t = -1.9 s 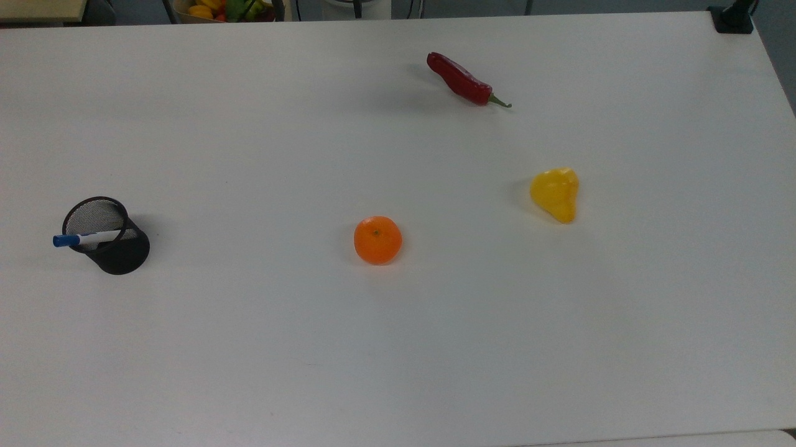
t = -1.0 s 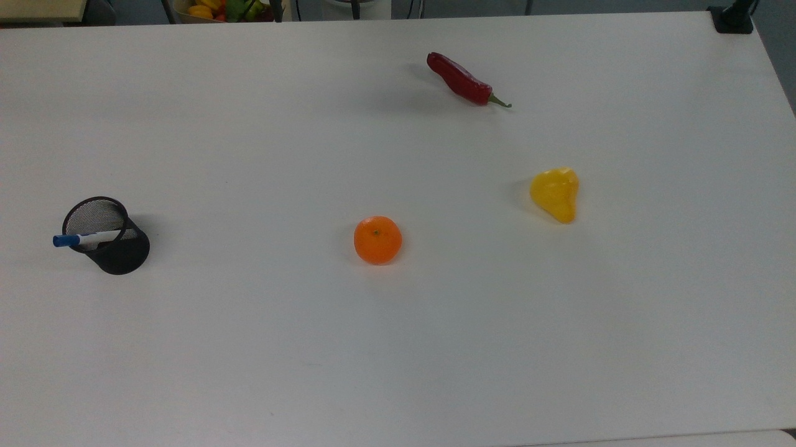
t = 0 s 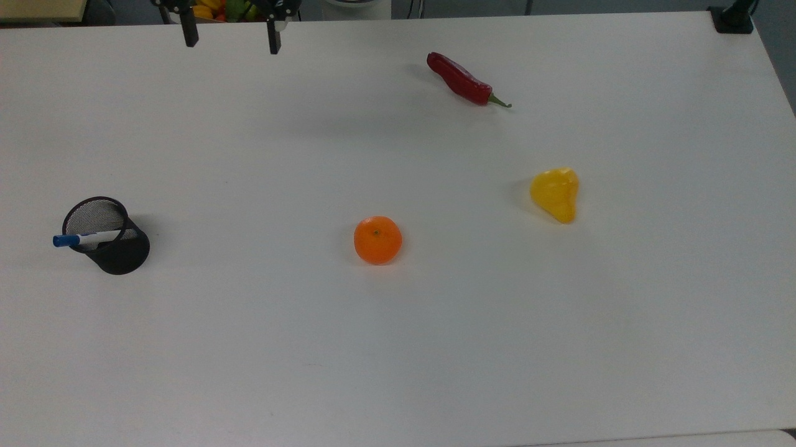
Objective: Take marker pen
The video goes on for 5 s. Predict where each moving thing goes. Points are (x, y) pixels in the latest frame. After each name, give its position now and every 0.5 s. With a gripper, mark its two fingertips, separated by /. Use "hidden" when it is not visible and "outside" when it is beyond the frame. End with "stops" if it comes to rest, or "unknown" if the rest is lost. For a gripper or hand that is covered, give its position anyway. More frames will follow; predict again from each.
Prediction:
white marker with blue cap: (97, 237) (97, 237) (97, 237) (97, 237) (97, 237) (97, 237) (97, 237) (95, 238) (86, 237) (64, 226) (21, 189)
black mesh pen holder: (107, 236) (107, 236) (107, 236) (107, 236) (107, 236) (107, 236) (107, 236) (105, 237) (93, 235) stops
gripper: (193, 45)/(269, 51) (100, 63)/(174, 78) (48, 96)/(114, 118) (42, 166)/(89, 188) (37, 194)/(77, 216) (38, 212)/(77, 235) (42, 230)/(80, 252) (38, 237)/(72, 258) (50, 250)/(59, 256) (33, 245)/(43, 251) outside

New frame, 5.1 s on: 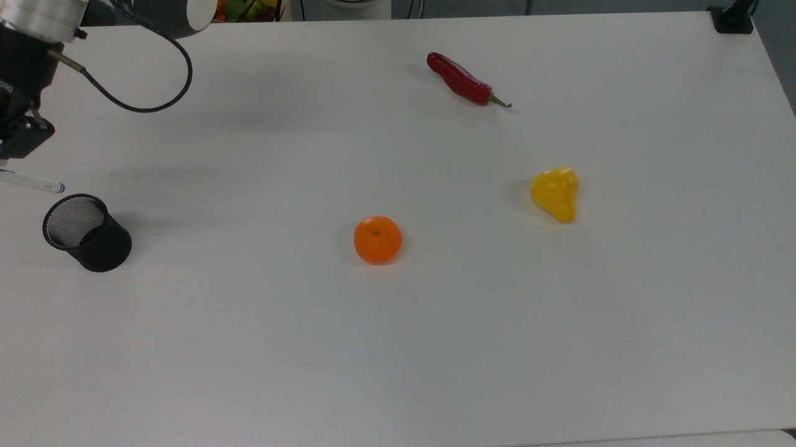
white marker with blue cap: (10, 178) (63, 150) (188, 137) (306, 133) (387, 132) (412, 151) (426, 163) (428, 170) (428, 177) stops
gripper: outside (15, 149)/(26, 155) (155, 151)/(167, 154) (293, 154)/(306, 156) (384, 160)/(396, 160) (408, 185)/(419, 185) (423, 200)/(433, 200) (424, 206)/(434, 206) (416, 210)/(443, 209) (402, 206)/(455, 204) (384, 170)/(441, 169)

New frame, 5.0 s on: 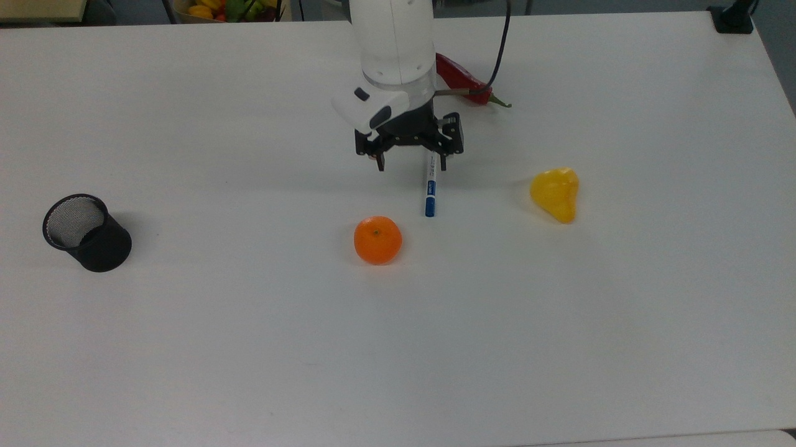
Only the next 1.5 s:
gripper: (386, 173)/(443, 171) (342, 78)/(404, 82) outside/(356, 4) (276, 3)/(341, 9)

